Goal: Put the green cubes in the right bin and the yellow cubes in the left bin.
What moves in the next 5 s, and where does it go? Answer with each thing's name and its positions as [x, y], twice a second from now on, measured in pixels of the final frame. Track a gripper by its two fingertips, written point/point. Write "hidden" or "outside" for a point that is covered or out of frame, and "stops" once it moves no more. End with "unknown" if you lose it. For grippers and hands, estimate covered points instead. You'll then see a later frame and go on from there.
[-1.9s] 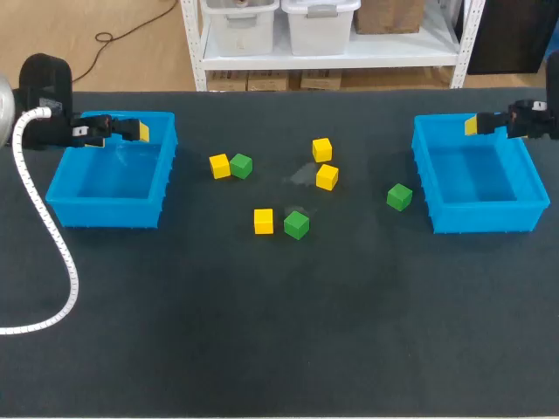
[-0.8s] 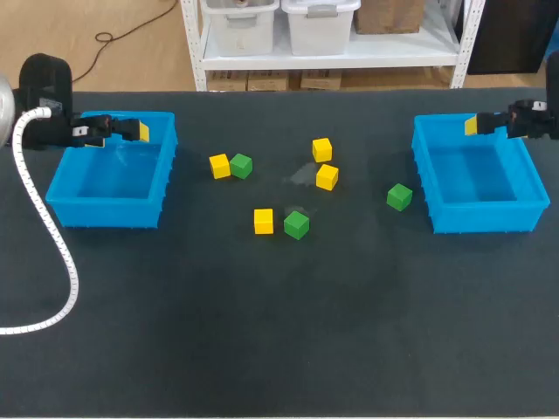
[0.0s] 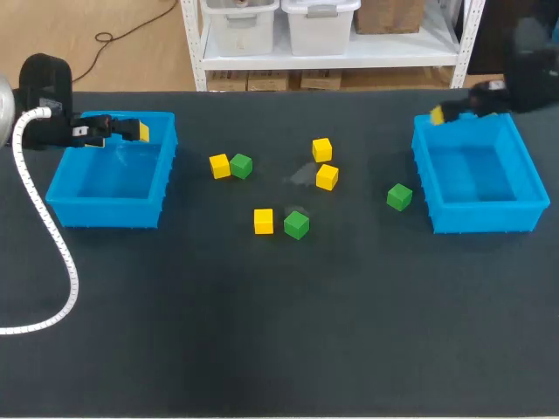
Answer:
green cube: [296, 225] [296, 225] [296, 225] [296, 225] [296, 225] [296, 225] [296, 225] [296, 225] [296, 225] [297, 225] [312, 193]
robot's right gripper: [440, 119]/[480, 114] [362, 132]/[402, 120] [324, 164]/[359, 145] [297, 194]/[329, 171] [296, 187]/[327, 164] [290, 200]/[320, 175] [276, 223]/[305, 194] [281, 239]/[310, 209] [284, 237]/[313, 208] [284, 240]/[309, 216] [291, 217]/[302, 207]

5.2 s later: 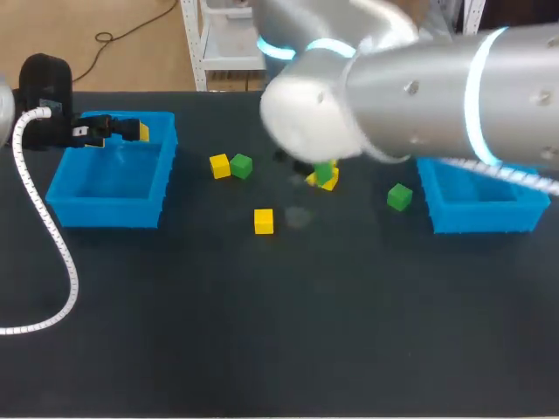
green cube: [322, 171] [399, 179] [476, 188] [489, 169] [485, 151] [481, 157] [476, 163] [473, 167] hidden hidden hidden
robot's right gripper: [311, 183]/[324, 173] [427, 173]/[446, 169] [476, 198]/[496, 201] [489, 164]/[509, 166] [467, 147]/[494, 147] [372, 169]/[420, 149] [357, 192]/[406, 177] [353, 207]/[406, 209] [364, 208]/[416, 220] [377, 196]/[428, 211] [367, 189]/[417, 201]

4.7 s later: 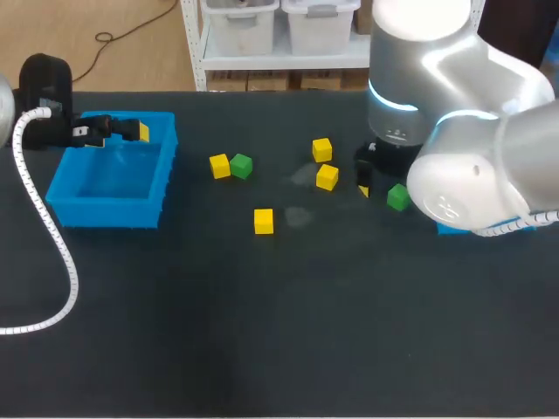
green cube: [399, 197] [399, 197] [390, 195] [380, 193] hidden hidden hidden [494, 188] [492, 189] [492, 189] hidden
robot's right gripper: [372, 194]/[423, 208] [364, 187]/[413, 198] [360, 191]/[408, 201] [368, 194]/[393, 199] [370, 175]/[387, 176] [415, 133]/[434, 134] [492, 134]/[512, 136] [439, 136]/[490, 135] [335, 95]/[386, 76] [266, 96]/[303, 62] [243, 142]/[262, 104]

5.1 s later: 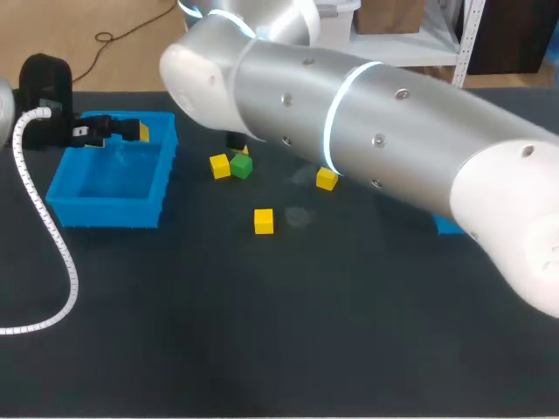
green cube: [241, 166] [241, 166] [241, 167] hidden hidden hidden [369, 84] [436, 120] [466, 157] [463, 176] [461, 195]
robot's left gripper: [103, 143]/[145, 138] [103, 143]/[145, 138] [103, 143]/[145, 138] [103, 143]/[145, 138] [103, 143]/[145, 138] [103, 143]/[145, 138] [103, 143]/[145, 138] [103, 143]/[145, 138] [103, 143]/[145, 138] [103, 143]/[145, 138] [110, 146]/[152, 148]
robot's right gripper: [244, 150]/[259, 112] [239, 172]/[247, 135] [238, 177]/[250, 141] [236, 182]/[251, 147] [241, 171]/[248, 156] [268, 118]/[277, 106] [359, 72]/[374, 64] [440, 123]/[458, 121] [447, 158]/[477, 154] [438, 161]/[490, 155] [439, 161]/[490, 155]

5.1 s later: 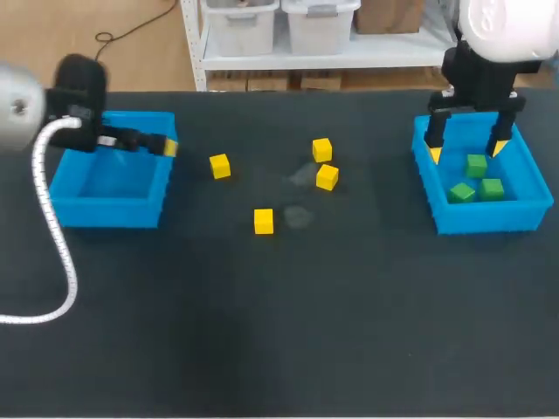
yellow cube: [264, 222] [264, 222] [264, 222] [262, 219] [233, 189] [186, 140] [144, 128] [126, 162] [129, 180] stops
robot's left gripper: [124, 144]/[166, 151] [211, 165]/[243, 190] [246, 182]/[260, 218] [261, 191]/[265, 229] [256, 201]/[261, 219] [212, 131]/[221, 143] [133, 123]/[147, 130] [96, 135]/[134, 136] [164, 125]/[207, 143] [197, 129]/[221, 159] [215, 151]/[224, 185]

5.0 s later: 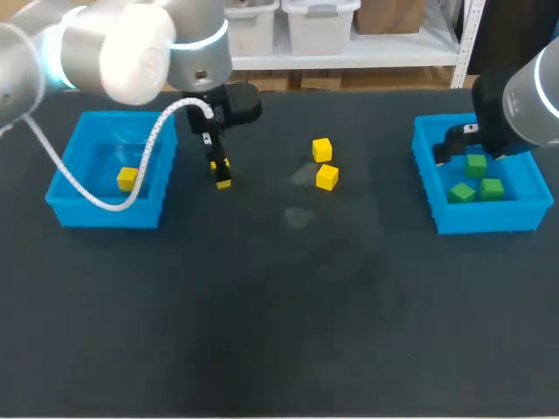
yellow cube: [220, 166] [220, 166] [220, 166] [218, 160] [189, 112] [131, 125] [114, 137] [110, 145] stops
robot's left gripper: [215, 151]/[224, 185] [206, 150]/[221, 183] [207, 154]/[226, 183] [212, 159]/[220, 170] [198, 110]/[210, 120] [107, 106]/[124, 112] [134, 98]/[179, 120] [253, 119]/[283, 152] [297, 156]/[328, 182] [295, 176]/[338, 187] [295, 174]/[337, 187]

